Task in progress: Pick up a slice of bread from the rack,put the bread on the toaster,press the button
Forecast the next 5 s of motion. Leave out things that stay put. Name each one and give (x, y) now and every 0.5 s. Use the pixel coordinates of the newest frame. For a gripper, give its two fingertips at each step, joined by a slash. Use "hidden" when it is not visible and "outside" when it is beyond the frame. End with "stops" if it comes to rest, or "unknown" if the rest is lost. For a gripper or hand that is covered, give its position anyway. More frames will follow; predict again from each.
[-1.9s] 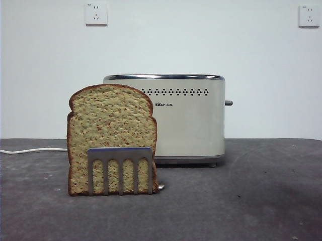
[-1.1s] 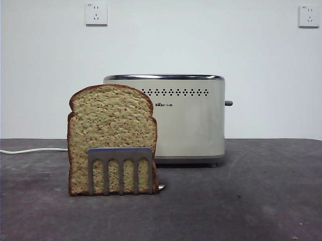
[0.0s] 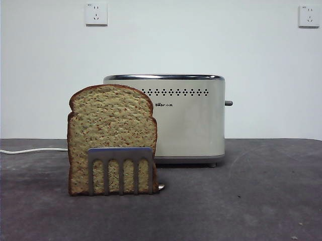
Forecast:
slice of bread: (112, 141) (112, 141) (112, 141) (113, 139) (128, 92) (157, 1) (155, 37) (157, 47) (162, 66) (166, 80) (167, 83)
left gripper: outside (106, 29)/(109, 5) (114, 105)/(120, 97) (117, 100)/(118, 97) (127, 62)/(128, 59) outside (153, 12)/(154, 10) (156, 26)/(157, 24) (162, 41)/(164, 39) (152, 35)/(164, 33) outside
right gripper: outside outside outside outside outside outside outside outside outside (286, 23)/(284, 20) (252, 52)/(251, 51)

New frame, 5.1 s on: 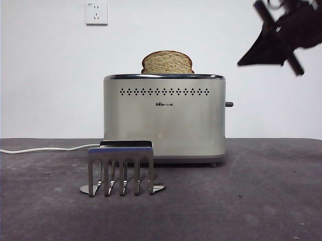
slice of bread: (167, 83) (167, 83) (167, 86) (167, 98) (167, 103) (167, 96) (166, 82) stops
gray toaster lever: (229, 104) (229, 104) (229, 107) (229, 119) (228, 126) (228, 118) (228, 104) stops
right gripper: (238, 65)/(238, 63) (230, 85)/(230, 83) (226, 101)/(226, 99) (225, 115)/(225, 113) (225, 122)/(224, 120) (233, 88)/(232, 86) (248, 26)/(247, 24) outside outside outside outside

